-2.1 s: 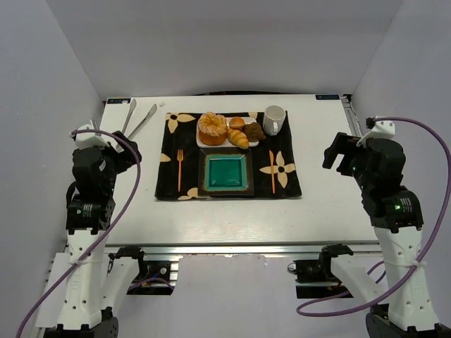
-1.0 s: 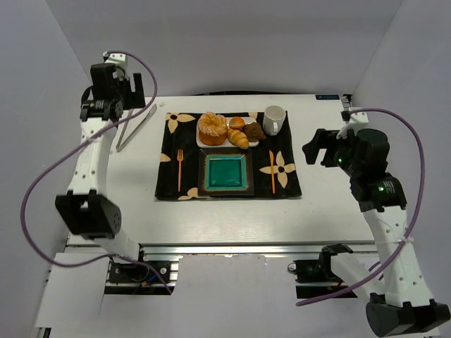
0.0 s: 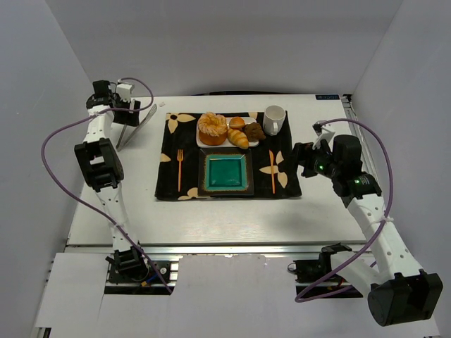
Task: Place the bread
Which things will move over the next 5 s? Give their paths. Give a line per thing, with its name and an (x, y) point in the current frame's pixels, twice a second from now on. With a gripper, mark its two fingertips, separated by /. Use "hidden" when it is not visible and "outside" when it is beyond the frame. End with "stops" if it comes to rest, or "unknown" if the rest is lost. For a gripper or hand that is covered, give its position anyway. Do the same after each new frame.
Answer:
metal tongs: (134, 125) (134, 125) (134, 125) (133, 124) (132, 124) (130, 120) (132, 101) (167, 111) (178, 123) (190, 128) (190, 131)
robot's left gripper: (119, 118)/(138, 123) (117, 125)/(135, 131) (120, 127)/(137, 133) (121, 126)/(138, 131) (124, 126)/(136, 129) (127, 125)/(136, 125) (127, 103)/(136, 102) (165, 119)/(174, 117) (174, 129)/(183, 127) (184, 135)/(195, 132) (182, 137)/(195, 134)
robot's right gripper: (278, 164)/(297, 161) (274, 163)/(292, 159) (270, 165)/(288, 161) (268, 166)/(285, 162) (266, 166)/(283, 162) (267, 165)/(284, 161) (271, 168)/(289, 163) (288, 162)/(309, 160) (296, 172)/(316, 170) (295, 174)/(315, 171) (294, 175)/(314, 174)

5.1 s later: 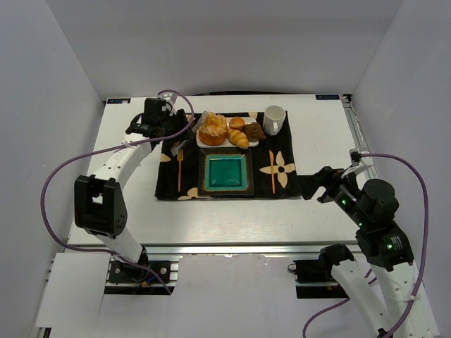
metal tongs: (190, 132) (193, 135) (192, 137) (192, 135) (191, 127) (188, 129) (186, 146) (189, 168) (195, 171) stops
large round sugar-topped bread: (213, 129) (213, 129) (213, 129) (212, 128) (212, 122) (212, 121) (219, 134) (221, 160) (225, 163) (227, 167) (226, 168)
robot's left gripper: (182, 137)/(195, 134) (185, 142)/(198, 139) (190, 143)/(197, 141) (190, 139)/(196, 137) (190, 131)/(196, 130) (187, 124)/(193, 123) (186, 147)/(192, 147) (189, 173)/(194, 172) (194, 175)/(199, 174) (195, 178)/(201, 177) (193, 179)/(200, 177)
robot's right gripper: (294, 175)/(314, 174) (293, 176)/(313, 174) (293, 177)/(313, 176) (293, 177)/(313, 176) (292, 178)/(312, 176) (292, 178)/(311, 176) (293, 179)/(313, 177) (293, 183)/(313, 181) (293, 185)/(312, 184) stops

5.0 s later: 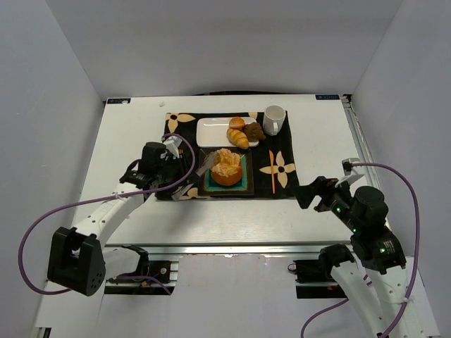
metal tongs: (195, 174) (196, 173) (194, 165) (177, 137) (146, 116) (135, 120) (135, 123) (135, 127) stops
robot's left gripper: (194, 179)/(200, 178) (191, 179)/(201, 177) (188, 172)/(199, 171) (172, 142)/(184, 141) (135, 118)/(147, 115) (130, 131)/(140, 128) (129, 129)/(140, 126) (126, 134)/(143, 129) (110, 117)/(132, 108) (100, 161)/(124, 147) (95, 164)/(119, 148)
robot's right gripper: (292, 187)/(311, 185) (291, 188)/(311, 187) (290, 189)/(310, 187) (289, 189)/(308, 188) (285, 184)/(305, 182) (300, 167)/(323, 164) (326, 156)/(354, 159) (318, 160)/(345, 162) (316, 164)/(340, 168) (312, 175)/(335, 178) (313, 180)/(337, 182)

